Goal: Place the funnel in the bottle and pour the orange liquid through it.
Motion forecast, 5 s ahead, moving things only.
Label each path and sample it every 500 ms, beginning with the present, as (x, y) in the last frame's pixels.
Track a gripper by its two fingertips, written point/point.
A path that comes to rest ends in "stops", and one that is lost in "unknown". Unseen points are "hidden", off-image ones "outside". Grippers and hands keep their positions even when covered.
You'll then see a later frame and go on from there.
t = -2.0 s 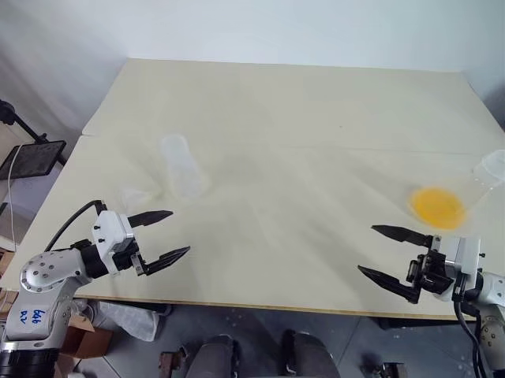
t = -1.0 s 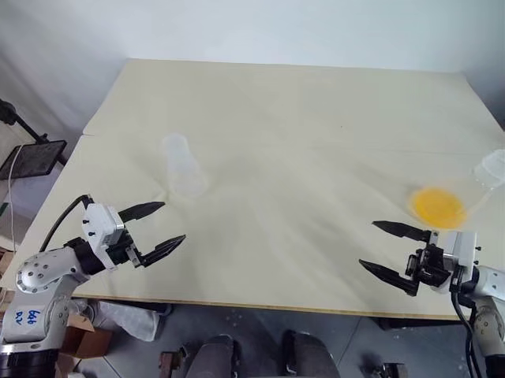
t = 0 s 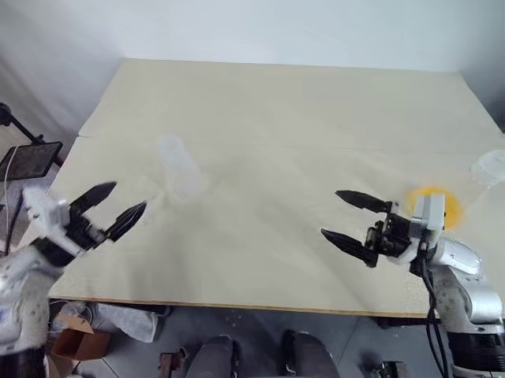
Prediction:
frosted plastic conical bottle: (183, 168) (183, 168) (183, 168) (239, 168) (308, 191) (307, 190) (303, 190) stops
left gripper: (117, 182)/(147, 202) (156, 158)/(180, 176) (179, 143)/(199, 157) (236, 142)/(252, 158) (323, 168)/(327, 188) (286, 155)/(291, 188) (153, 175)/(175, 202) (64, 222)/(100, 235) (102, 217)/(136, 226) (140, 210)/(167, 216) (154, 203)/(167, 206)
right gripper: (335, 192)/(320, 230) (348, 200)/(331, 236) (355, 205)/(336, 239) (369, 209)/(346, 243) (400, 226)/(368, 259) (386, 216)/(356, 250) (342, 201)/(324, 244) (309, 200)/(301, 248) (315, 206)/(306, 249) (319, 211)/(308, 253) (325, 215)/(312, 255)

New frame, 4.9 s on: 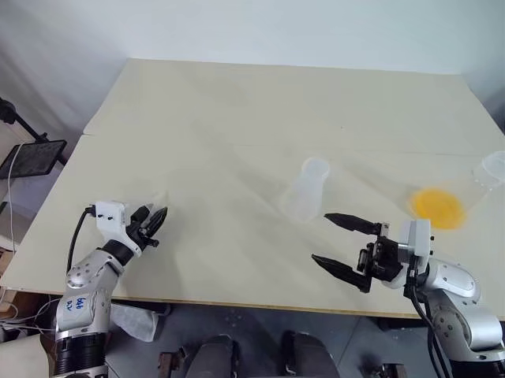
small clear funnel: (148, 206) (157, 197) (237, 163) (302, 139) (308, 148) (314, 157) stops
large clear conical flask: (458, 191) (458, 191) (458, 191) (458, 191) (458, 191) (458, 191) (458, 191) (459, 189) (460, 187) (458, 179) (460, 182)
left gripper: (152, 204)/(167, 207) (162, 200)/(166, 202) (239, 167)/(242, 170) (301, 144)/(304, 149) (301, 141)/(299, 163) (301, 138)/(294, 177) (262, 154)/(264, 192) (247, 164)/(256, 201) (237, 171)/(251, 206) (235, 175)/(251, 213) (236, 173)/(252, 211)
right gripper: (324, 215)/(311, 255) (333, 216)/(318, 254) (349, 223)/(328, 258) (364, 228)/(336, 260) (383, 224)/(350, 252) (403, 220)/(364, 245) (456, 214)/(411, 228) (483, 203)/(438, 211) (503, 189)/(461, 192) (503, 164)/(451, 167) (499, 158)/(456, 158)

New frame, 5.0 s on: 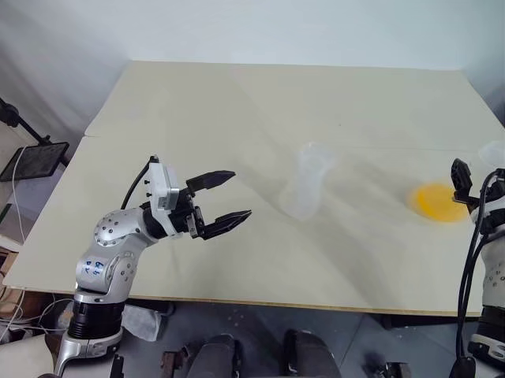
large clear conical flask: (460, 182) (460, 180) (460, 179) (398, 151) (398, 133) (407, 125) (392, 127) (386, 123) (390, 116) (395, 110) (401, 103)
left gripper: (236, 173)/(252, 211) (238, 173)/(253, 212) (236, 170)/(252, 208) (237, 169)/(252, 207) (239, 168)/(255, 205) stops
right gripper: (499, 158)/(456, 158) (491, 156)/(466, 154) (491, 154)/(466, 153) (423, 120)/(386, 132) (391, 108)/(361, 131) (382, 108)/(358, 137) (358, 115)/(341, 145) (348, 117)/(337, 149) (349, 116)/(340, 147) (352, 112)/(344, 144) (355, 109)/(348, 140)

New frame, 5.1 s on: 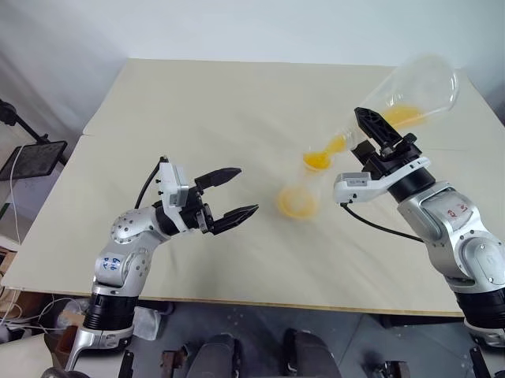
large clear conical flask: (402, 102) (400, 102) (399, 102) (398, 102) (400, 101) (398, 100) (396, 98) (395, 94) (404, 100) (405, 140) (425, 168)
right gripper: (355, 108)/(349, 139) (354, 110)/(348, 141) (353, 111)/(348, 142) (352, 112)/(347, 143) (353, 111)/(348, 142) (350, 111)/(346, 142) (348, 110)/(346, 141) (347, 109)/(346, 140) (366, 95)/(350, 129) (420, 125)/(391, 135) (465, 145)/(417, 146)

